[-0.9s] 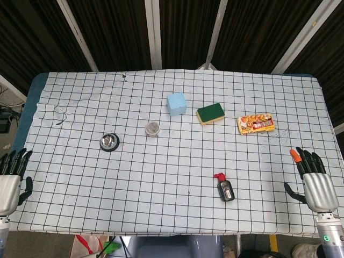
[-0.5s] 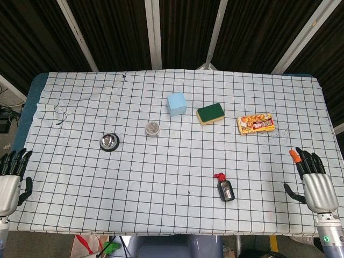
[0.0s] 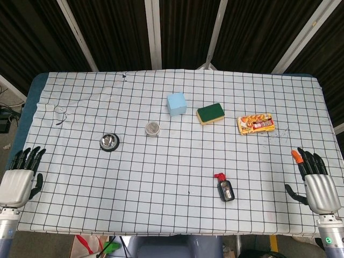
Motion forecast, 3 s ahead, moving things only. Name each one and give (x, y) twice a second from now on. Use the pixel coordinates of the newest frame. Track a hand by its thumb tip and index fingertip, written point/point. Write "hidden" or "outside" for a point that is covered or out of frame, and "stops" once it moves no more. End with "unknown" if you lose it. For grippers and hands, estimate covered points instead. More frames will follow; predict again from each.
left robot hand: (40, 174)/(45, 149) (70, 152)/(77, 131) (98, 150)/(106, 132) (115, 150)/(125, 134) (112, 147)/(121, 129) (82, 155)/(89, 133) (47, 173)/(51, 148)

